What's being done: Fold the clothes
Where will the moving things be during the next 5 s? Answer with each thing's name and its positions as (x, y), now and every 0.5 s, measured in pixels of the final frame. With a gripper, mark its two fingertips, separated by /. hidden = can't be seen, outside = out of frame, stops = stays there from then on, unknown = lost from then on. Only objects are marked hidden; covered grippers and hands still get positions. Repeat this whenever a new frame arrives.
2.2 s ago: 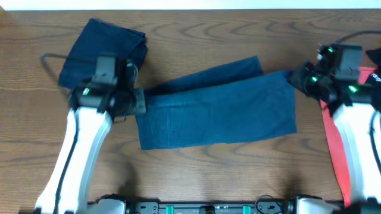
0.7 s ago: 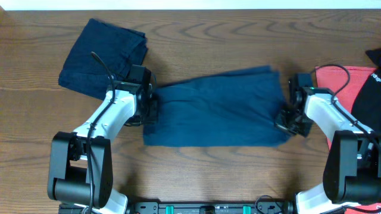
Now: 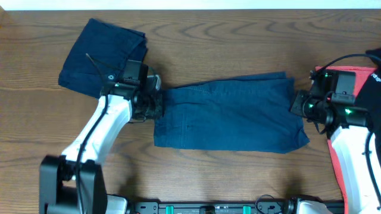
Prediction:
dark blue shorts: (231, 114) (231, 114) (229, 116) (228, 117) (227, 118) (225, 119) stops
robot's left gripper: (160, 112)/(162, 112) (190, 109)/(190, 109) (168, 114)/(169, 114) (195, 116)/(197, 116) (190, 143)/(192, 144) (182, 144)/(184, 145) (195, 103)/(197, 104) (157, 97)/(159, 98) (139, 103)/(163, 104) (132, 121)/(156, 115) (150, 121)/(167, 115)
robot's right gripper: (291, 99)/(293, 100) (259, 121)/(259, 121) (271, 140)/(271, 140) (260, 105)/(260, 105) (255, 101)/(255, 101) (284, 102)/(284, 102) (253, 113)/(253, 113) (255, 146)/(255, 146) (248, 125)/(248, 125) (243, 124)/(243, 124) (243, 127)/(243, 127)

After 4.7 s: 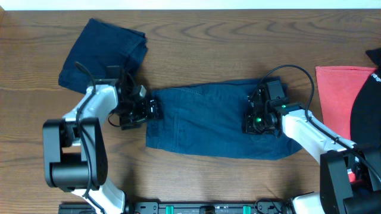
dark blue shorts: (224, 119) (224, 119) (223, 121) (220, 121) (218, 121) (217, 121) (217, 121) (217, 121) (218, 123) (213, 125) (195, 126)
robot's left gripper: (140, 124)/(161, 118) (156, 120)/(167, 116) (158, 127)/(160, 126) (132, 101)/(136, 100) (120, 116)/(135, 111) (137, 131)/(152, 124) (130, 132)/(144, 123) (139, 127)/(153, 121) (151, 123)/(163, 121) (145, 129)/(146, 129) (143, 101)/(144, 101)
robot's right gripper: (243, 127)/(243, 127) (243, 127)/(243, 127) (242, 128)/(242, 128) (242, 118)/(242, 118) (237, 121)/(245, 121) (237, 120)/(248, 121) (239, 130)/(245, 130) (241, 129)/(245, 130) (242, 129)/(245, 130) (243, 132)/(245, 133) (244, 128)/(247, 128)

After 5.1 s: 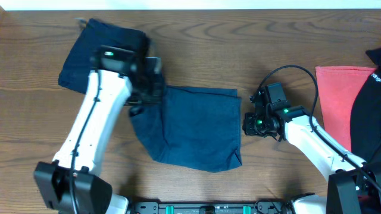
dark blue shorts: (192, 126) (198, 130) (205, 132) (205, 132) (205, 132) (205, 131) (205, 130) (206, 130) (206, 130) (205, 130) (210, 132)
robot's left gripper: (153, 101)/(154, 101) (190, 116)/(191, 116) (211, 129)/(214, 129) (224, 132)/(233, 133) (190, 129)/(199, 130) (198, 141)/(208, 145) (194, 145)/(204, 149) (197, 144)/(208, 149) (206, 142)/(217, 151) (217, 145)/(227, 159) (228, 144)/(229, 145)
robot's right gripper: (244, 128)/(247, 128) (251, 132)/(255, 133) (253, 132)/(257, 133) (253, 133)/(257, 134) (227, 133)/(234, 132) (227, 110)/(235, 109) (227, 109)/(227, 109) (227, 105)/(238, 104) (250, 112)/(265, 116) (266, 109)/(278, 115) (264, 112)/(276, 117)

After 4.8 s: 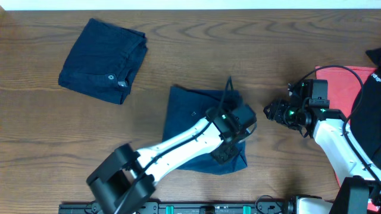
dark blue shorts: (205, 130) (217, 134) (225, 139) (224, 143) (225, 144) (226, 142) (233, 129) (236, 121) (235, 121) (232, 120) (231, 120)
robot's left gripper: (218, 154)/(219, 154) (236, 145)/(236, 146) (251, 147)/(252, 148) (243, 152)/(250, 164) (205, 122)/(220, 135) (201, 124)/(216, 136) (202, 123)/(217, 135) (199, 125)/(216, 138) (220, 105)/(226, 109) (213, 110)/(216, 112) (197, 97)/(205, 101)
robot's right gripper: (266, 109)/(278, 115) (264, 119)/(266, 120) (252, 128)/(253, 128) (249, 128)/(254, 129) (253, 120)/(261, 122) (241, 112)/(241, 112) (249, 85)/(249, 85) (259, 98)/(272, 99) (257, 128)/(258, 128) (263, 145)/(263, 145) (244, 130)/(244, 130)

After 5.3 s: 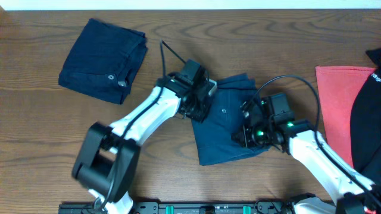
dark blue shorts: (231, 120) (230, 120) (230, 120) (230, 120) (229, 119) (226, 113) (223, 108) (221, 106) (219, 106) (221, 117) (224, 119)
robot's left gripper: (202, 113)/(207, 115) (194, 117)/(202, 119) (173, 108)/(198, 114) (177, 127)/(199, 129) (190, 139)/(190, 139) (213, 151)/(213, 152) (202, 140)/(203, 140) (169, 115)/(172, 114) (182, 115)/(190, 115) (178, 118)/(190, 119) (169, 121)/(194, 121)
robot's right gripper: (232, 137)/(233, 137) (240, 152)/(240, 152) (243, 125)/(247, 125) (247, 127)/(249, 127) (243, 112)/(243, 112) (250, 91)/(250, 91) (256, 116)/(256, 116) (257, 104)/(257, 104) (250, 98)/(250, 98) (252, 127)/(252, 127) (260, 110)/(260, 110)

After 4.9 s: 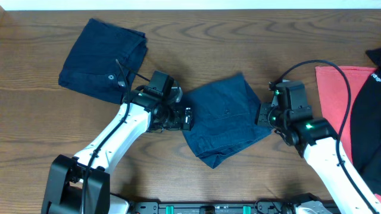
dark blue shorts: (224, 119) (224, 119) (225, 119) (225, 122) (214, 112) (165, 52) (124, 48) (111, 37) (111, 42) (110, 53) (110, 58)
robot's left gripper: (167, 124)/(193, 125) (167, 132)/(192, 126) (176, 129)/(198, 122) (200, 130)/(206, 129) (199, 128)/(200, 128) (151, 43)/(152, 43) (98, 40)/(99, 39) (100, 39)/(101, 38) (117, 30)/(118, 29) (89, 75)/(101, 65) (66, 66)/(83, 56)
robot's right gripper: (260, 109)/(260, 109) (247, 124)/(247, 124) (245, 126)/(245, 126) (244, 125)/(244, 125) (245, 129)/(245, 129) (253, 113)/(253, 113) (253, 116)/(253, 116) stops

